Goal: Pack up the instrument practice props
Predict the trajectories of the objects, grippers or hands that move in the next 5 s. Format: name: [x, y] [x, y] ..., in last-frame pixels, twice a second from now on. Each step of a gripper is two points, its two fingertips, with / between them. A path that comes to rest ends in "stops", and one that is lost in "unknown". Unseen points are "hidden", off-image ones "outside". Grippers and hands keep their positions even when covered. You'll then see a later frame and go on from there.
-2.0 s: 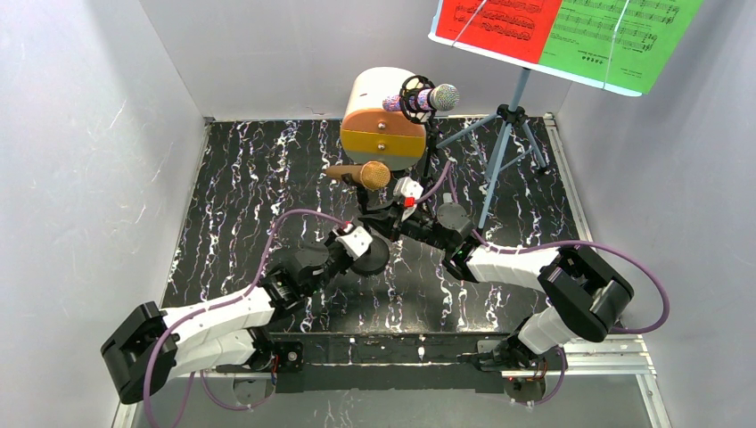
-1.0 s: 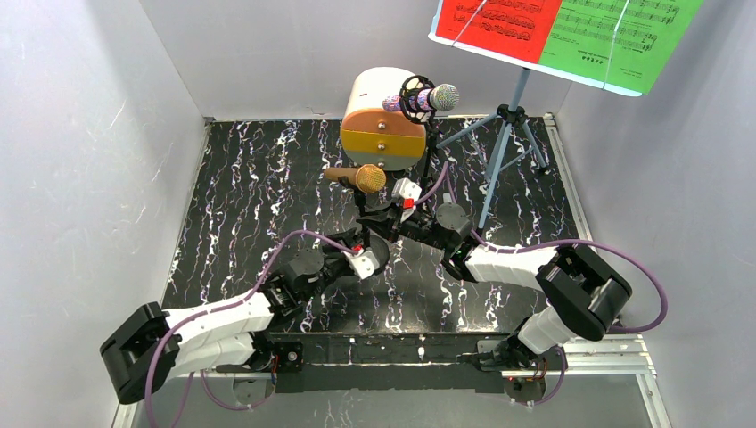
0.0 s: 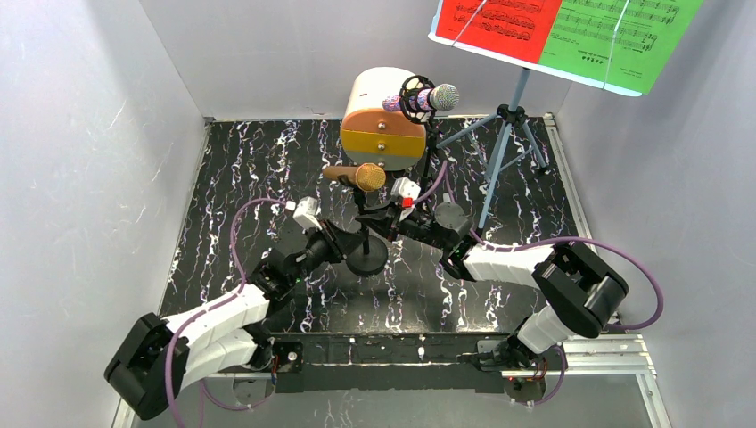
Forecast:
robot's left gripper: [359, 235]/[362, 235] [358, 238]/[358, 234] [350, 246]/[352, 233] [329, 220]/[348, 216] [327, 225]/[349, 233] [346, 235]/[363, 254] [350, 234]/[364, 252] [354, 237]/[357, 239] [355, 232]/[359, 233] [361, 231]/[361, 229] [355, 236]/[354, 227]

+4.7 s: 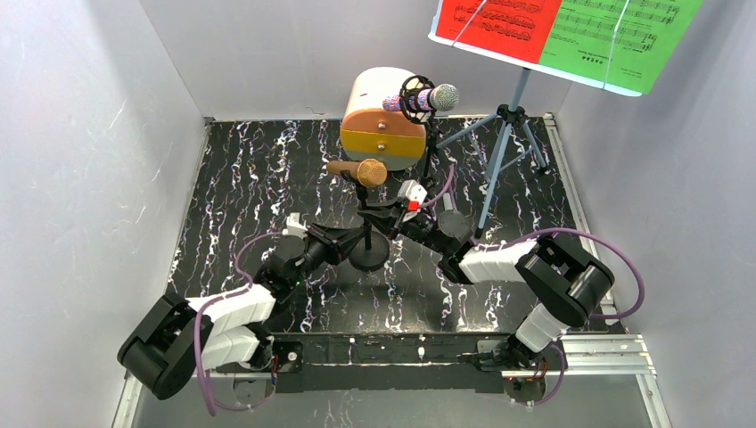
gold microphone: [359, 171] [358, 181] [357, 190] [356, 193] [356, 195] [357, 210] [352, 218] [344, 217] [340, 216] [338, 216] [349, 220]
black round-base microphone stand: [367, 236] [365, 241] [363, 247] [363, 248] [362, 249] [359, 254] [354, 255] [349, 253] stops
robot's left gripper: [362, 231]/[362, 228] [346, 241]/[348, 231] [330, 218]/[344, 210] [342, 205]/[360, 211] [357, 203]/[361, 206] [359, 218]/[364, 222] [350, 226]/[356, 230] [341, 222]/[347, 225] stops
robot's right gripper: [359, 210]/[360, 209] [356, 229]/[357, 227] [355, 230]/[356, 228] [355, 230]/[356, 228] [354, 230]/[354, 228] [357, 247]/[365, 229] [371, 255]/[386, 229] [360, 234]/[379, 211] [344, 226]/[362, 210] [351, 233]/[362, 221] [365, 242]/[374, 227]

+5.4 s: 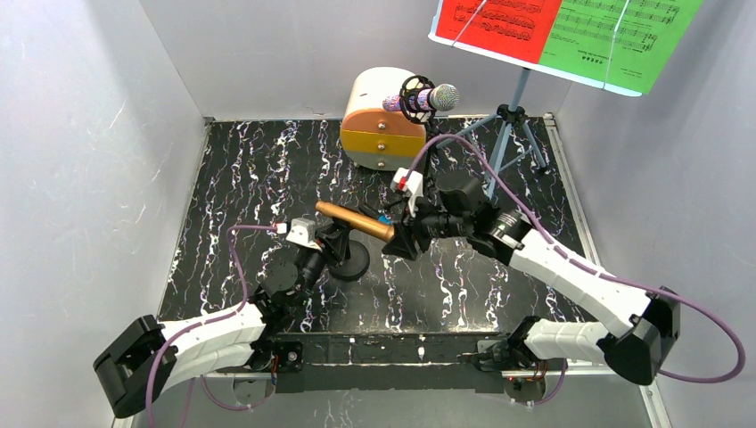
gold microphone: [364, 225] [399, 246] [405, 253] [396, 258] [387, 263] [378, 268] [371, 272] [364, 272] [342, 241] [315, 207] [266, 170]
robot's left gripper: [338, 223]/[345, 225] [317, 212]/[324, 212] [325, 214]/[333, 215] [318, 226]/[342, 233] [318, 228]/[345, 237] [327, 236]/[354, 260] [348, 245]/[361, 278] [363, 263]/[367, 282] [357, 264]/[360, 277] [306, 204]/[318, 212] [250, 183]/[262, 185]
robot's right gripper: [383, 249]/[391, 233] [412, 264]/[419, 246] [414, 269]/[422, 252] [411, 273]/[418, 256] [405, 275]/[413, 260] [396, 280]/[402, 266] [387, 280]/[389, 266] [382, 279]/[382, 265] [380, 279]/[380, 260] [398, 266]/[408, 234] [412, 257]/[430, 227]

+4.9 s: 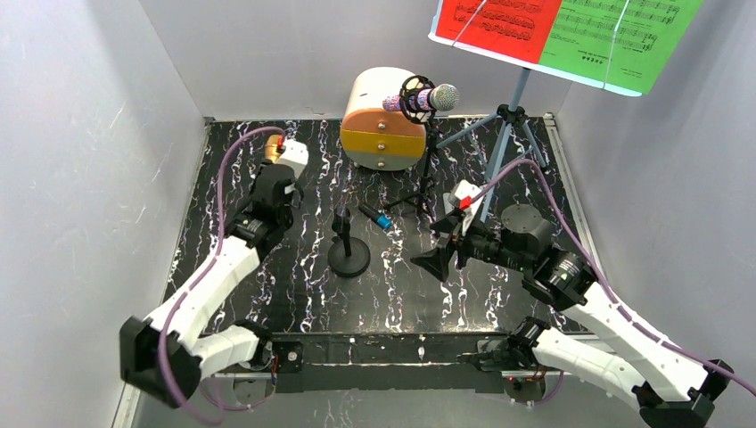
gold microphone: [272, 169] [226, 180] [223, 185] [220, 190] stops
black round-base microphone stand: [347, 248] [347, 248] [347, 248] [347, 248] [347, 248] [347, 248] [347, 248] [347, 248] [347, 248] [347, 248] [331, 230]
robot's left gripper: [258, 180]/[270, 184] [223, 187]/[234, 188] [210, 203]/[221, 204] [212, 194]/[225, 195] [205, 192]/[231, 194] [202, 174]/[234, 171] [244, 161]/[276, 158] [281, 203]/[310, 214] [325, 219]/[345, 244] [341, 221]/[355, 239] [347, 225]/[352, 232]
robot's right gripper: [411, 257]/[428, 226] [416, 263]/[435, 233] [417, 266]/[435, 236] stops

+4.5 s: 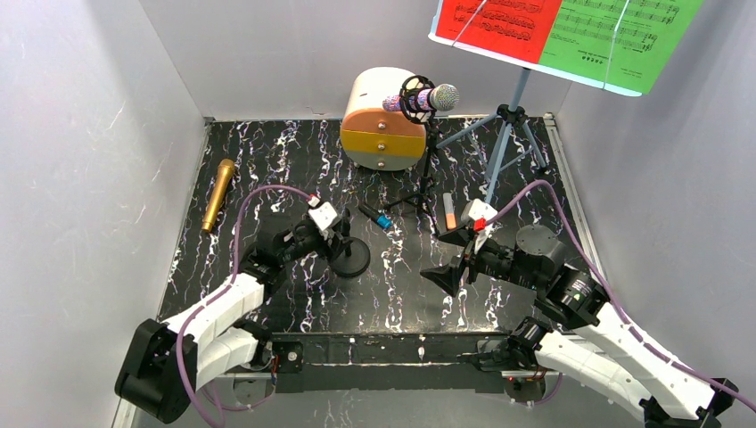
black round-base microphone stand: [347, 248] [330, 229] [313, 210] [276, 195] [253, 187] [244, 176] stops
robot's left gripper: [341, 221]/[354, 238] [346, 225]/[351, 232] [313, 188]/[321, 192] [259, 171]/[268, 172] [238, 162]/[246, 161] [231, 155]/[242, 154] [218, 151]/[251, 143] [226, 175]/[262, 165] [250, 193]/[287, 190] [255, 196]/[292, 193] [258, 197]/[295, 195]
robot's right gripper: [419, 270]/[436, 238] [420, 270]/[436, 238] [420, 269]/[437, 237] [418, 268]/[436, 238] [417, 268]/[435, 237] [416, 267]/[434, 237] [412, 262]/[432, 235] [414, 218]/[444, 200] [417, 168]/[443, 159] [414, 162]/[423, 158] [416, 162]/[418, 160]

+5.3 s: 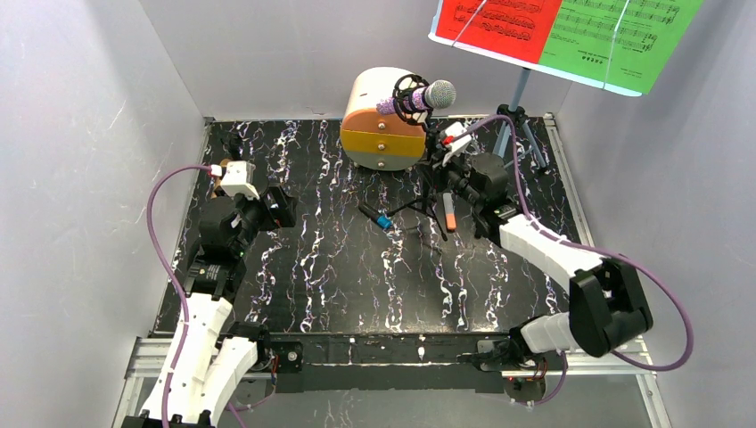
purple glitter microphone: [421, 99] [393, 118] [365, 136] [337, 154] [336, 155] [337, 155] [336, 155] [336, 155] [341, 154] [342, 151] [342, 147]
black tripod microphone stand with shock mount: [422, 166] [397, 180] [372, 195] [347, 210] [346, 210] [346, 210] [346, 211] [345, 211] [347, 210] stops
robot's left gripper: [261, 198]/[297, 197] [261, 198]/[297, 197] [258, 199]/[294, 196] [277, 198]/[310, 202] [302, 203]/[330, 214] [320, 207]/[344, 221] [330, 204]/[353, 218] [334, 204]/[357, 219] [339, 200]/[360, 214] [352, 202]/[357, 206] [356, 202]/[359, 204]
robot's right gripper: [417, 162]/[420, 160] [375, 199]/[377, 196] [347, 209]/[350, 207] [334, 210]/[345, 204] [347, 219]/[367, 197] [370, 232]/[376, 218] [361, 228]/[362, 219] [360, 229]/[360, 227] [360, 230]/[361, 228] stops

